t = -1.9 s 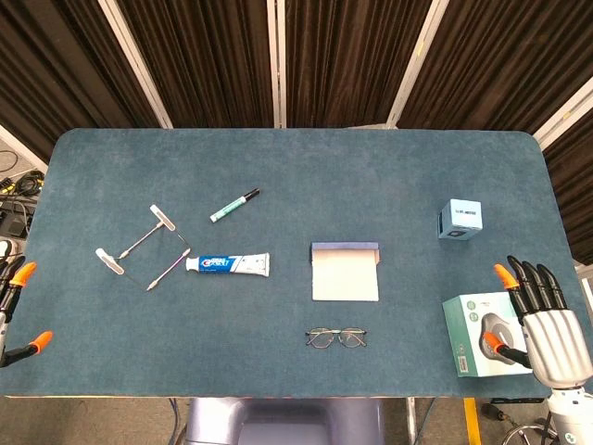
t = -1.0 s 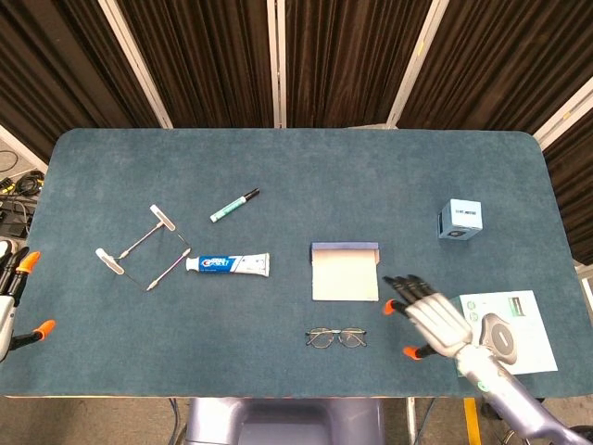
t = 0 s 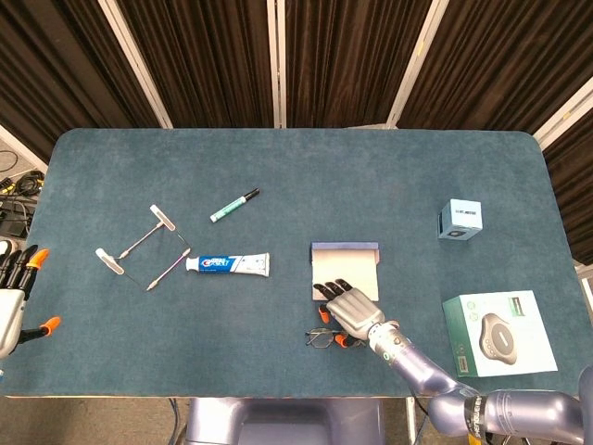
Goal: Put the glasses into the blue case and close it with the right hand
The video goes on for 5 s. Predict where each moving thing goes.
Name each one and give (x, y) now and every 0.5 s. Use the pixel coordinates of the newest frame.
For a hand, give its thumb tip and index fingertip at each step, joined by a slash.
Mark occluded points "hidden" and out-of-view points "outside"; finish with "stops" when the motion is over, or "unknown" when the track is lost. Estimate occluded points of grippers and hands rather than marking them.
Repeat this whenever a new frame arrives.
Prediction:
thin-framed glasses: (336, 337) (336, 338) (337, 342) (334, 314) (334, 282) (338, 264) (342, 267) (343, 268) (344, 266) (347, 259) (348, 257)
left robot hand: (59, 318)/(48, 250) (60, 318)/(49, 250) (60, 318)/(48, 250) (58, 316)/(44, 248) (54, 312)/(39, 244) (52, 310)/(36, 242) stops
right robot hand: (336, 337)/(326, 322) (335, 341)/(330, 328) (335, 340)/(334, 334) (333, 314)/(332, 309) (331, 285)/(331, 281) (334, 265)/(334, 262) (338, 269)/(324, 231) (334, 274)/(313, 227) (332, 269)/(312, 222) (340, 259)/(324, 211) (343, 268)/(322, 220)

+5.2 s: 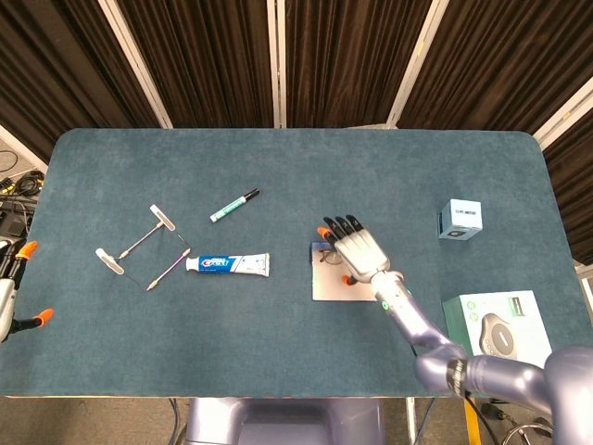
thin-framed glasses: (348, 257) (348, 257) (348, 257) (348, 256) (347, 251) (346, 247) (344, 252) (337, 277) (333, 285) hidden hidden
blue glasses case: (345, 272) (345, 272) (345, 272) (345, 271) (344, 264) (342, 256) (342, 257) (339, 279) (334, 286) stops
left robot hand: (52, 310)/(36, 242) (56, 313)/(42, 245) stops
right robot hand: (343, 277)/(319, 229) (359, 302)/(332, 258) (356, 304)/(331, 261) (351, 303)/(330, 264) (349, 293)/(336, 270) (348, 280)/(340, 266) (351, 275)/(344, 263) (355, 286)/(350, 279) (346, 284)/(339, 279) (338, 283)/(323, 262) (341, 287)/(309, 237)

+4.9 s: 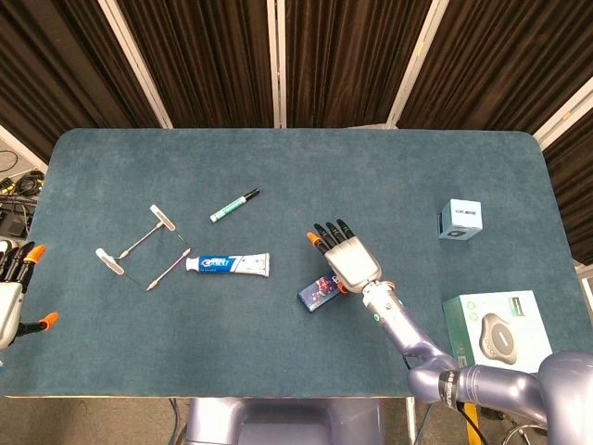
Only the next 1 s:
right robot hand: (339, 284)/(309, 233) (346, 300)/(309, 255) (344, 304)/(314, 273)

